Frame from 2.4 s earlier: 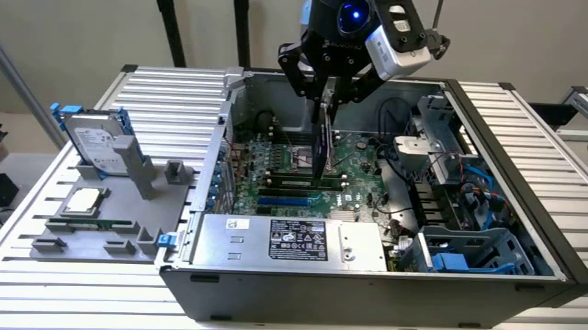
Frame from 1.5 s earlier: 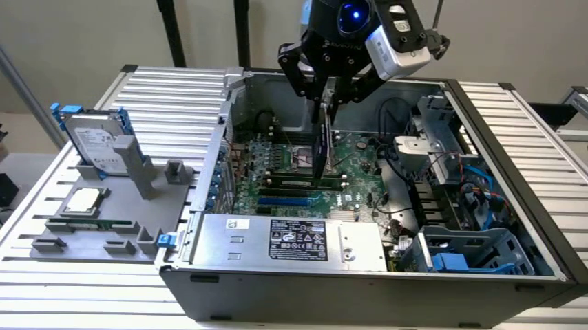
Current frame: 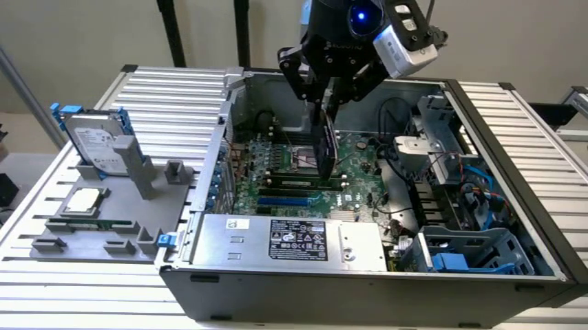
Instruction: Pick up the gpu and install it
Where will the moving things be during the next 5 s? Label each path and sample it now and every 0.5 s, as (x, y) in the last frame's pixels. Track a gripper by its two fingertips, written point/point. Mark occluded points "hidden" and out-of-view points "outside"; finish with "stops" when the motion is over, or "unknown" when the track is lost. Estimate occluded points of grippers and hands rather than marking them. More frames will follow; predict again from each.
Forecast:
gripper: (322, 121)/(322, 121) (322, 122)/(322, 122) (322, 123)/(322, 123) (322, 125)/(322, 125) (322, 126)/(322, 126) (322, 128)/(322, 128) (322, 130)/(322, 130) (323, 131)/(323, 131) (323, 133)/(323, 133) stops

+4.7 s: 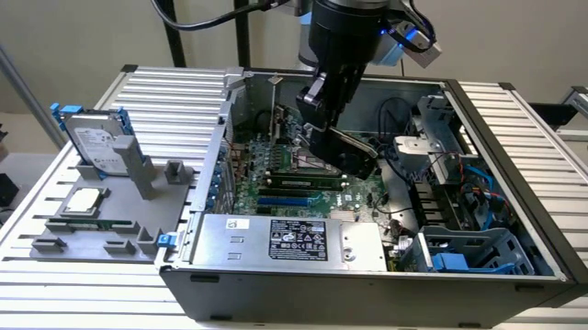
graphics card with black cooler: (324, 141) (323, 142) (323, 143) (322, 144) (321, 145) (319, 147) (317, 149) (312, 153) (306, 158) (299, 163) (294, 167)
gripper: (324, 136)/(324, 136) (324, 138)/(324, 138) (323, 138)/(323, 138) (322, 138)/(322, 138) (321, 140)/(321, 140) (320, 144)/(320, 144) (318, 148)/(318, 148) (314, 151)/(314, 151) (306, 156)/(306, 156) (302, 161)/(302, 161) (297, 165)/(297, 165)

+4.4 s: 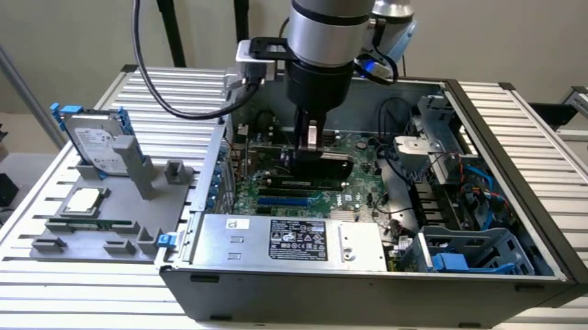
graphics card with black cooler: (300, 162) (295, 166) (290, 171) (287, 173) (285, 176) (283, 180) (281, 182) (280, 184) stops
gripper: (302, 160)/(302, 160) (298, 165)/(298, 165) (292, 168)/(292, 168) (288, 172)/(288, 172) (288, 175)/(288, 175) (287, 179)/(287, 179) (286, 182)/(286, 182) stops

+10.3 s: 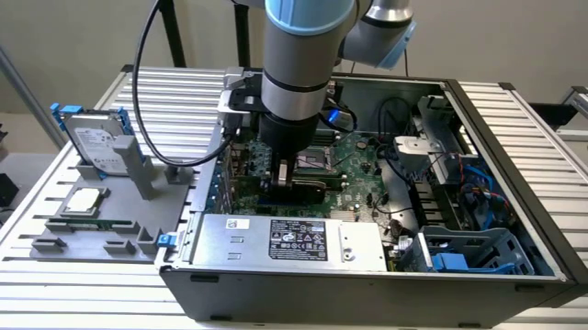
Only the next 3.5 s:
gripper: (280, 188)/(280, 188) (279, 188)/(279, 188) (279, 189)/(279, 189) (279, 190)/(279, 190) (279, 190)/(279, 190) (280, 165)/(277, 206) (280, 161)/(277, 203) (280, 152)/(277, 194)

